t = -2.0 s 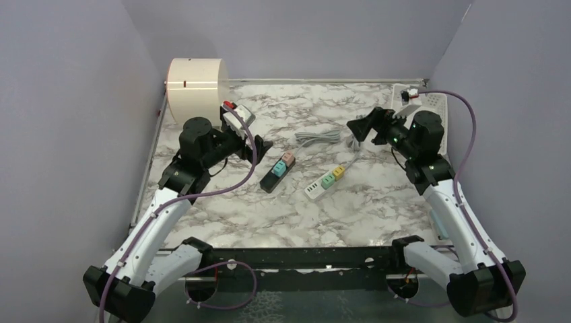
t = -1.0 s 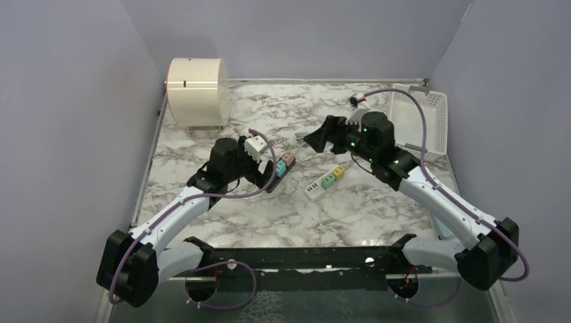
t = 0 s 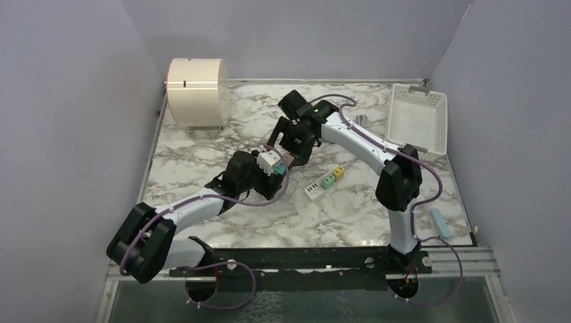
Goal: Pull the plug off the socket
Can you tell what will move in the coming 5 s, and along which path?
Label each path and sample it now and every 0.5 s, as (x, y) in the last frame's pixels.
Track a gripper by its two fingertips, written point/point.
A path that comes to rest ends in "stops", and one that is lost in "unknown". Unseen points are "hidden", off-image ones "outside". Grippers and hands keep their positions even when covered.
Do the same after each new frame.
robot's left gripper: (267, 169)/(282, 185) (265, 171)/(279, 185) (264, 173)/(276, 184) (258, 171)/(267, 177) (263, 173)/(269, 178) (264, 170)/(269, 174) (266, 168)/(270, 171) stops
robot's right gripper: (268, 154)/(289, 166) (270, 168)/(285, 177) (273, 169)/(283, 175) (276, 168)/(283, 173) (276, 168)/(283, 172) (277, 168)/(283, 172) (277, 165)/(283, 169) (277, 163)/(283, 167) stops

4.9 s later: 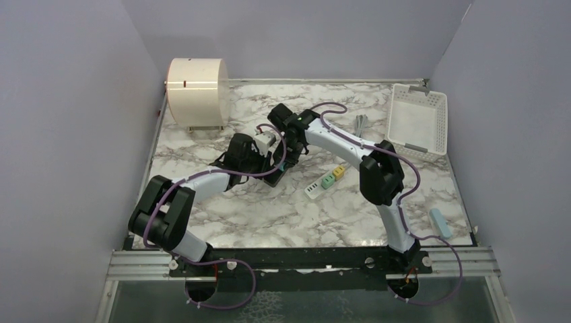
teal plug: (281, 165) (279, 162) (280, 157) (298, 150) (307, 144) (305, 137) (302, 152) (301, 155) (306, 156) stops
robot's left gripper: (267, 167)/(270, 169) (266, 167)/(270, 169) (266, 167)/(270, 169) (263, 155)/(270, 160) (259, 147)/(273, 159) (260, 143)/(274, 159) (262, 147)/(276, 162) (262, 146)/(276, 162) (260, 144)/(277, 162) (255, 143)/(275, 158) (248, 139)/(270, 148)
robot's right gripper: (278, 163)/(285, 167) (276, 159)/(283, 163) (279, 154)/(285, 157) (295, 150)/(302, 153) (306, 149)/(313, 150) (304, 141)/(309, 141) (303, 157)/(307, 157) (302, 161)/(306, 161) (308, 160)/(320, 159) (306, 130)/(327, 131) (293, 115)/(313, 123)

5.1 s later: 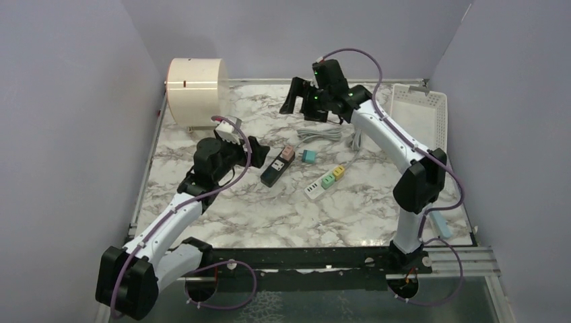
black power strip: (278, 167) (278, 167) (279, 167) (279, 166) (279, 168) (277, 166) (276, 157) (283, 164) (289, 170) stops
robot's left gripper: (246, 140)/(268, 146) (251, 159)/(271, 155) (263, 163)/(273, 160) (270, 170)/(276, 168) (276, 170)/(280, 169) (278, 169)/(281, 168) (279, 176)/(281, 175) (294, 168)/(296, 168) (298, 173)/(299, 173) stops
robot's right gripper: (283, 111)/(305, 118) (289, 136)/(313, 144) (284, 146)/(305, 154) (284, 148)/(297, 154) (287, 152)/(293, 155) (286, 151)/(292, 153) (282, 143)/(289, 146) (287, 146)/(294, 147) (289, 152)/(295, 152) stops

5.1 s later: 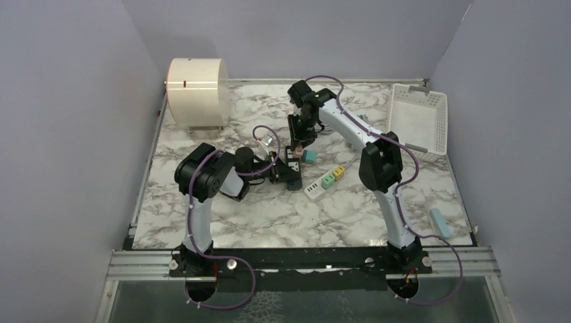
black power strip: (294, 168) (296, 169) (297, 172) stops
pink plug: (298, 152) (299, 154) (299, 156) (300, 157) (299, 159) (298, 162) (299, 162) (299, 164) (302, 158) (301, 151) (306, 142)
robot's right gripper: (292, 150)/(299, 149) (293, 151)/(300, 150) (294, 152)/(301, 152) (294, 152)/(301, 151) (295, 152)/(302, 152) (292, 158)/(298, 157) (291, 160)/(297, 158) (294, 159)/(300, 158) (300, 153)/(307, 152) (297, 150)/(303, 148) (301, 131)/(307, 130)

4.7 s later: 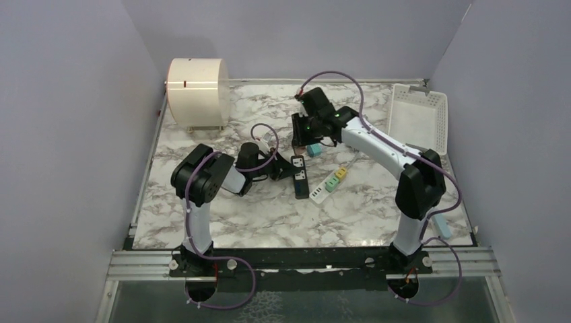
black power strip: (300, 177) (296, 176) (295, 176) (295, 176) (292, 176) (284, 174) (273, 169) (269, 167) stops
pink plug: (299, 148) (312, 137) (318, 144) (320, 141) (323, 142) stops
robot's left gripper: (299, 169)/(299, 169) (288, 158)/(288, 158) (279, 150)/(288, 150) (297, 180)/(306, 181) (306, 186)/(315, 185) (293, 170)/(302, 169) (286, 153)/(296, 153) (301, 177)/(316, 189) (311, 190)/(313, 192) (326, 195)/(326, 195) (328, 197)/(328, 197)
robot's right gripper: (294, 144)/(300, 143) (308, 131)/(314, 131) (315, 140)/(320, 140) (315, 136)/(321, 136) (318, 137)/(327, 139) (321, 132)/(337, 136) (339, 119)/(358, 125) (346, 154)/(364, 164) (340, 155)/(359, 164) (334, 161)/(353, 171) (335, 170)/(350, 178)

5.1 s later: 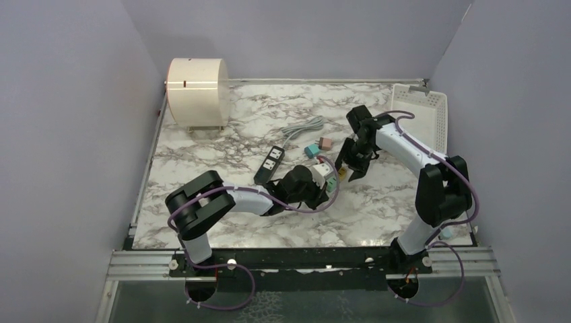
white power strip: (328, 186) (328, 184) (327, 183) (328, 183) (329, 183) (331, 184) (335, 185) (338, 186) (340, 185) (342, 179) (343, 173)
green plug: (332, 184) (331, 182) (330, 181) (331, 181) (332, 181) (333, 182) (338, 182) (343, 181) (344, 181) (346, 176) (347, 169)
yellow plug: (341, 173) (341, 171) (340, 172) (341, 173) (342, 173) (344, 174) (349, 175) (351, 177) (352, 176) (355, 169) (356, 163)
robot's left gripper: (328, 197)/(328, 197) (327, 203)/(327, 203) (318, 174)/(324, 182) (306, 173)/(321, 192) (312, 183)/(326, 201) (319, 187)/(327, 196) (325, 187)/(333, 196) (328, 187)/(335, 196) (330, 187)/(337, 196) (332, 184)/(340, 192) (333, 178)/(342, 187)
robot's right gripper: (335, 173)/(348, 180) (333, 171)/(345, 177) (335, 168)/(347, 174) (335, 170)/(348, 176) (336, 171)/(348, 177) (336, 171)/(348, 177) (342, 173)/(352, 179) (346, 177)/(356, 184) (351, 176)/(358, 180) (353, 169)/(360, 173) (353, 163)/(361, 166)

